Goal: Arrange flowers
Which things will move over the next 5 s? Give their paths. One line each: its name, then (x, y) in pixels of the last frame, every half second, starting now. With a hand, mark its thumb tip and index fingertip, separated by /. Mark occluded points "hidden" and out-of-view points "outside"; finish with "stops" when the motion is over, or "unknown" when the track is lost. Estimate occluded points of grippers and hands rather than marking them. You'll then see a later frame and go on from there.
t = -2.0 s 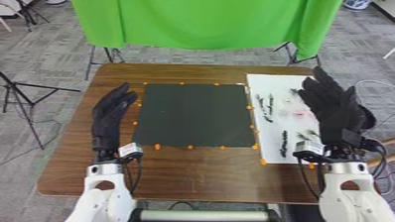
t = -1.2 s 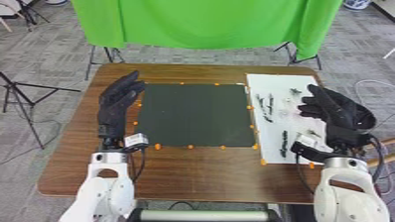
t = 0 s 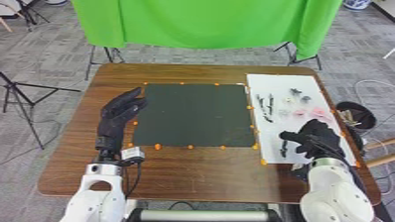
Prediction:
short leafy green sprig: (284, 144) (284, 144) (284, 144) (285, 144) (286, 144) (286, 143) (278, 130) (267, 115) (225, 106) (184, 117) (169, 122)
left robot hand: (146, 102)/(140, 88) (149, 103)/(143, 89) (152, 104)/(146, 89) (154, 105)/(147, 89) (156, 105)/(151, 91) (156, 105)/(152, 91) (145, 106)/(141, 93) (131, 107)/(128, 94) (94, 107)/(88, 93) (99, 113)/(97, 101) (113, 117)/(111, 105)
right robot hand: (280, 135)/(301, 130) (276, 143)/(293, 138) (277, 147)/(289, 141) (281, 147)/(286, 143) (282, 148)/(286, 143) (285, 149)/(288, 144) (276, 136)/(280, 131) (264, 120)/(268, 115) (222, 109)/(226, 106) (181, 117)/(185, 115) (168, 124)/(172, 121)

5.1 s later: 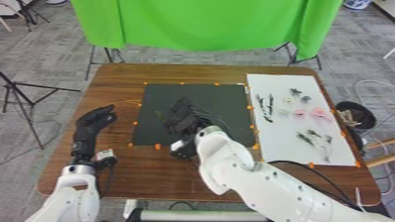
short leafy green sprig: (166, 123) (168, 127) (171, 126) (165, 125) (160, 126) (159, 128) stops
left robot hand: (115, 117)/(114, 105) (124, 116)/(123, 105) (132, 116)/(130, 105) (132, 115)/(128, 104) (125, 112)/(118, 101) (123, 112)/(115, 102) (119, 113)/(110, 103) (107, 113)/(97, 102) (99, 114)/(88, 103) stops
right robot hand: (165, 125)/(169, 122) (169, 132)/(171, 127) (172, 128)/(174, 124) (166, 129)/(169, 124) (161, 130)/(164, 125) (158, 131)/(163, 125) (156, 126)/(160, 117) (177, 109)/(182, 93) (252, 115)/(264, 98) (312, 129)/(326, 108) (321, 136)/(336, 124)

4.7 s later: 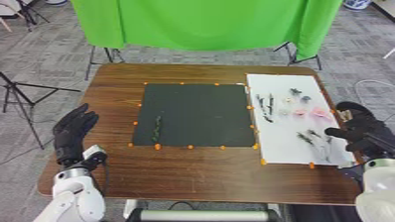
bushy branched green sprig: (317, 143) (317, 143) (317, 143) (310, 113) (274, 94) (217, 84) (191, 89) (186, 104) (181, 117) (177, 127) (177, 130)
left robot hand: (98, 115)/(87, 104) (101, 117)/(91, 105) (102, 118)/(93, 106) (104, 119)/(94, 107) (107, 120)/(97, 108) stops
right robot hand: (325, 131)/(337, 108) (318, 139)/(335, 135) (315, 150)/(324, 145) (311, 118)/(318, 115) (278, 96)/(282, 93) (222, 84)/(225, 80) (196, 90)/(197, 85) (191, 107)/(192, 101) (185, 122)/(188, 116) (181, 126)/(187, 122) (179, 125)/(187, 119)

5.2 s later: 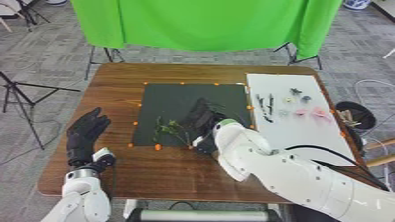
forked dark green sprig: (266, 108) hidden (266, 108) (266, 108) (266, 108) (266, 108) (266, 108) (263, 108) (256, 97) (241, 91) (227, 104)
right robot hand: (179, 125)/(187, 117) (196, 88)/(207, 79) (252, 78)/(268, 66) (252, 91)/(269, 79) (251, 102)/(269, 88) (254, 107)/(269, 94) (263, 110)/(269, 102) (260, 110)/(264, 104) (252, 97)/(256, 93) (239, 91)/(243, 87) (226, 106)/(231, 102)

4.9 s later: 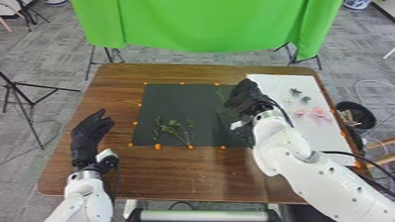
forked dark green sprig: (227, 103) (229, 108) (226, 112) (223, 116) (221, 120) (219, 125) (217, 129) stops
left robot hand: (114, 122)/(104, 109) (117, 123)/(107, 110) (115, 123)/(106, 110) (114, 122)/(105, 109) (114, 122)/(104, 109) (115, 122)/(105, 109) (115, 123)/(105, 109) (115, 123)/(106, 109) (115, 123)/(106, 109) (109, 121)/(101, 107) (103, 119)/(96, 106)
right robot hand: (225, 105)/(230, 101) (227, 109)/(232, 105) (223, 114)/(227, 110) (219, 118)/(224, 115) (216, 121)/(221, 117) (214, 123)/(219, 118) (212, 126)/(217, 120) (223, 102)/(233, 93) (252, 99)/(262, 87) (263, 109)/(272, 97) (271, 115)/(279, 104)

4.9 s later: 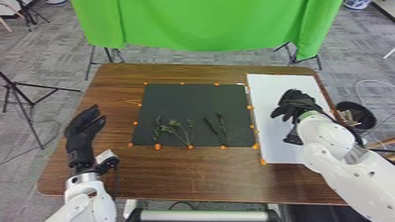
small white flower: (284, 113) (280, 110) (276, 106) (257, 101) (179, 89) (133, 104) (126, 120) (136, 122) (146, 124) (148, 124) (150, 125)
left robot hand: (104, 119)/(97, 105) (100, 119)/(92, 106) (95, 119)/(87, 106) (93, 120)/(84, 107) (96, 124)/(87, 111) (99, 124)/(90, 112) (102, 123)/(95, 113) (107, 122)/(102, 113) (112, 120)/(109, 112) stops
right robot hand: (272, 116)/(280, 105) (271, 112)/(277, 103) (271, 108)/(274, 101) (255, 102)/(256, 97) (179, 90)/(178, 85) (134, 106)/(131, 100) (128, 122)/(123, 116) (136, 124)/(131, 118) (143, 125)/(138, 118) (144, 124)/(139, 116) (146, 118)/(140, 107)

